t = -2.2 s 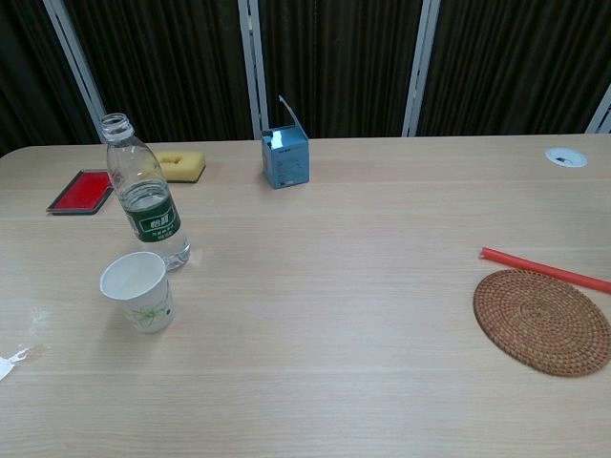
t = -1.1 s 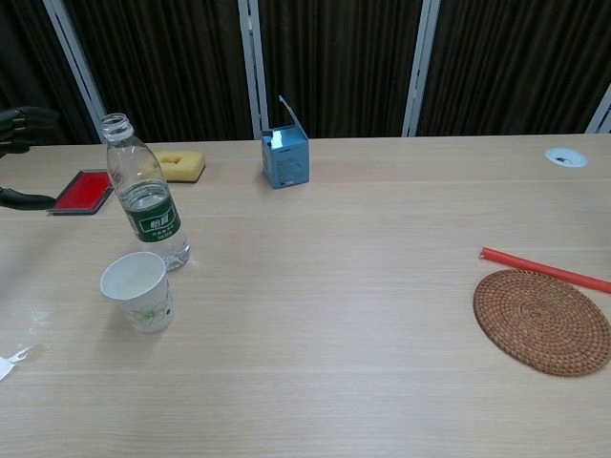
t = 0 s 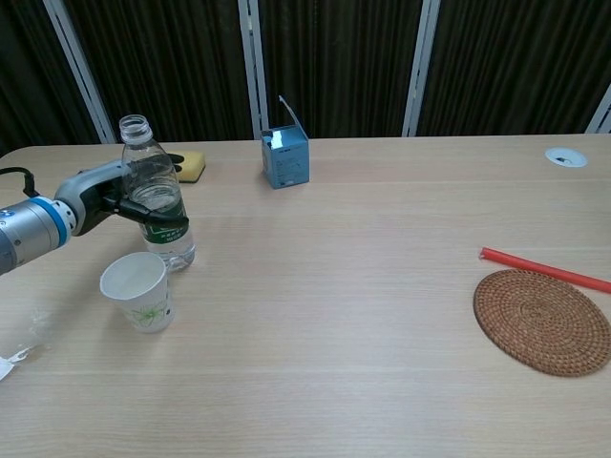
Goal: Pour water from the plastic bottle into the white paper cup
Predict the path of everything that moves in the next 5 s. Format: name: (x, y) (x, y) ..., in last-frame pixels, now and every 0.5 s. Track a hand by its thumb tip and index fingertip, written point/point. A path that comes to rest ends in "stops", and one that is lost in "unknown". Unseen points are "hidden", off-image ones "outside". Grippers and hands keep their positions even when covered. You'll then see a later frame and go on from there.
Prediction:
clear plastic bottle with green label: (158, 198) (163, 190) (144, 165) (70, 156) (10, 194) (37, 218) (77, 232) (85, 235) (76, 230) (73, 225) (73, 223)
five-fingered robot hand: (187, 221)/(182, 158) (193, 210)/(194, 178) (172, 185)/(176, 165) (95, 184)/(103, 155) (26, 227)/(41, 192) (49, 252)/(68, 211) (81, 261)/(107, 210) (81, 261)/(114, 211) (71, 254)/(107, 206) (66, 249)/(105, 202) (64, 245)/(104, 199)

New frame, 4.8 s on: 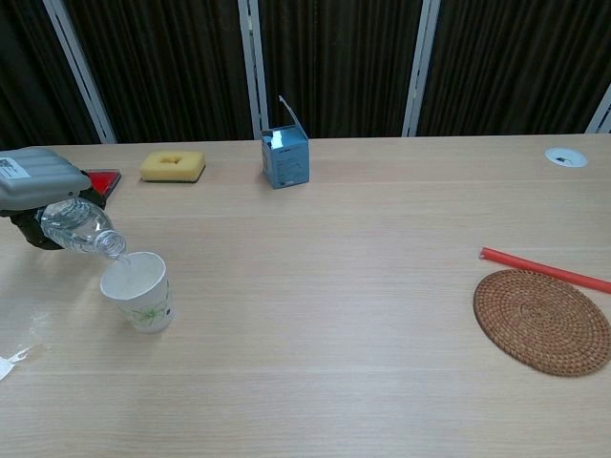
clear plastic bottle with green label: (73, 223) (73, 222) (75, 223) (73, 213) (73, 194) (97, 153) (142, 154) (154, 180) (156, 197) (152, 202) (152, 202)
five-fingered robot hand: (64, 246)/(104, 200) (63, 244)/(104, 198) (65, 245)/(107, 198) (69, 239)/(106, 190) (84, 224)/(107, 178) (120, 180)/(132, 161) (174, 174)/(177, 158) (182, 198)/(186, 182) (186, 219)/(189, 181) (180, 222)/(178, 163) (134, 188)/(141, 121)

